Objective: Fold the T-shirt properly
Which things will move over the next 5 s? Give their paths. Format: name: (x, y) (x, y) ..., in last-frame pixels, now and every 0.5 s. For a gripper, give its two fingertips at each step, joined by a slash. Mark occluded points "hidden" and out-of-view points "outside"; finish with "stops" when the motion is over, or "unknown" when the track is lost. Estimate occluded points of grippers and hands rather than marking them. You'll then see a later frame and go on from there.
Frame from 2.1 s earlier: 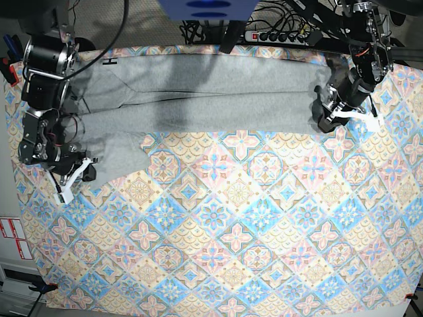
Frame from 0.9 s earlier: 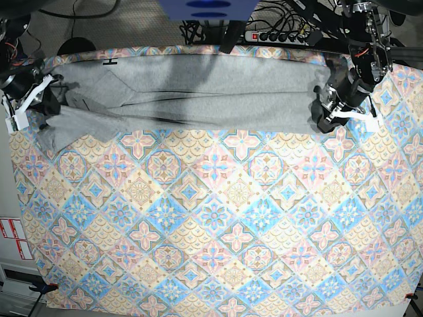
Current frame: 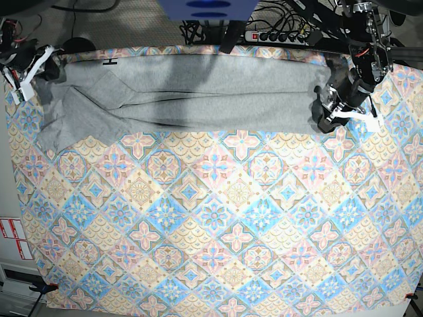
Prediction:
grey T-shirt with black lettering: (181, 95) (181, 95) (181, 95) (181, 94) (181, 94) (181, 94) (181, 94) (181, 94) (181, 94) (193, 96) (221, 103)
robot's left gripper: (328, 123)/(321, 129) (327, 123)/(321, 128) (327, 122)/(321, 128) (327, 119)/(321, 125) (336, 112)/(329, 117) (337, 106)/(324, 108) (344, 102)/(328, 104) (326, 99)/(310, 99) (302, 99)/(294, 99) (325, 112)/(323, 113) (359, 122)/(357, 123)
robot's right gripper: (56, 66)/(55, 66) (94, 123)/(89, 125) (115, 108)/(112, 109) (116, 78)/(113, 79) (109, 90)/(106, 91) (109, 92)/(106, 94) (110, 94)/(107, 95) (110, 94)/(107, 95) (110, 98)/(107, 99) stops

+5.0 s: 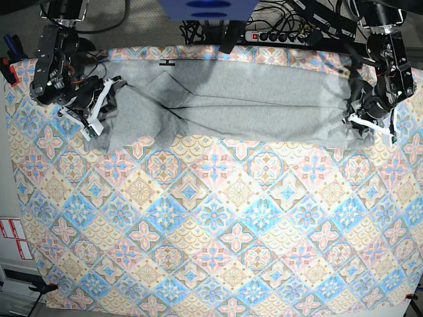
grey T-shirt with black lettering: (221, 103) (196, 102) (188, 102) (184, 102) stops
robot's left gripper: (359, 122)/(357, 123) (285, 117)/(282, 118) (251, 117)/(249, 117) (230, 111)/(227, 112) (212, 106)/(210, 106) (217, 102)/(210, 102) (296, 123)/(283, 125) (303, 110)/(291, 114) (304, 110)/(292, 114) (301, 109)/(289, 112) (301, 109)/(289, 112)
robot's right gripper: (110, 98)/(107, 99) (109, 98)/(106, 99) (82, 102)/(79, 102) (69, 101)/(66, 101) (69, 101)/(66, 102) (69, 101)/(66, 101) (72, 109)/(64, 110) (84, 106)/(74, 109) (97, 97)/(87, 98) (110, 102)/(96, 103) (110, 104)/(97, 104)

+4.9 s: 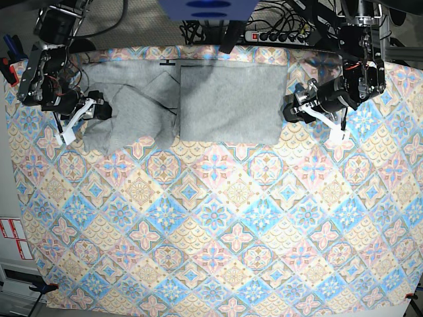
grey T-shirt with black lettering: (182, 103) (182, 103) (182, 103) (186, 103) (189, 102) (185, 110) (181, 117) (185, 120) (202, 119) (219, 114) (224, 113)
robot's left gripper: (301, 109)/(289, 112) (301, 109)/(289, 112) (301, 109)/(289, 112) (302, 114)/(289, 116) (302, 114)/(289, 116) (302, 116)/(290, 119) (311, 120)/(299, 124) stops
robot's right gripper: (110, 104)/(97, 104) (105, 106)/(91, 106) (104, 105)/(90, 105) (117, 100)/(103, 102) (134, 96)/(121, 97) (130, 98)/(129, 99) (118, 136)/(117, 136) (119, 131)/(117, 131) (172, 129)/(171, 130) (223, 126)/(222, 128) (229, 127)/(223, 136)

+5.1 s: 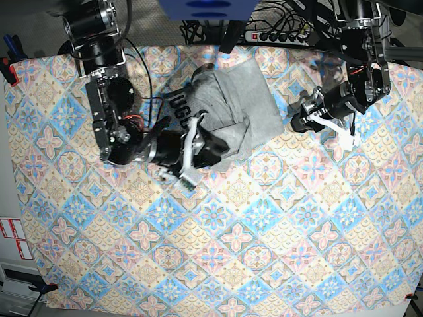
grey T-shirt with black lettering: (225, 113) (225, 113) (229, 111) (232, 111) (233, 111) (230, 112) (227, 113) (221, 115) (200, 116) (190, 117) (190, 118)
robot's left gripper: (308, 119)/(297, 123) (308, 117)/(296, 121) (311, 108)/(298, 111) (280, 103)/(270, 103) (264, 94)/(254, 92) (258, 78)/(251, 77) (251, 82)/(251, 82) (253, 94)/(253, 94) (261, 142)/(260, 142) (278, 140)/(278, 140) (300, 119)/(300, 119)
robot's right gripper: (215, 144)/(208, 153) (192, 130)/(188, 133) (244, 136)/(241, 141) (211, 147)/(207, 150) (208, 147)/(204, 150) (207, 150)/(205, 155) (220, 152)/(218, 156) (180, 148)/(178, 151) (148, 126)/(146, 129) (166, 127)/(164, 130) (226, 85)/(225, 88)

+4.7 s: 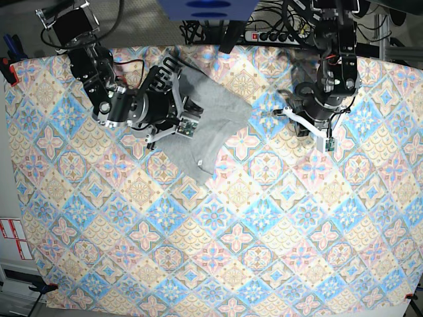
grey T-shirt with black lettering: (190, 117) (190, 118) (173, 131) (141, 148) (117, 155) (107, 156) stops
robot's left gripper: (300, 129)/(300, 129) (299, 117)/(299, 117) (300, 117)/(300, 117) (300, 117)/(300, 117) (300, 117)/(300, 117) (301, 117)/(301, 117) (304, 101)/(304, 101) (317, 47)/(317, 47) (318, 3)/(317, 3) outside outside
robot's right gripper: (192, 108)/(190, 112) (216, 84)/(215, 86) (209, 107)/(208, 108) (165, 150)/(164, 151) (127, 171)/(125, 172) (128, 183)/(126, 184) (81, 129)/(79, 130) (56, 56)/(55, 57) outside outside outside

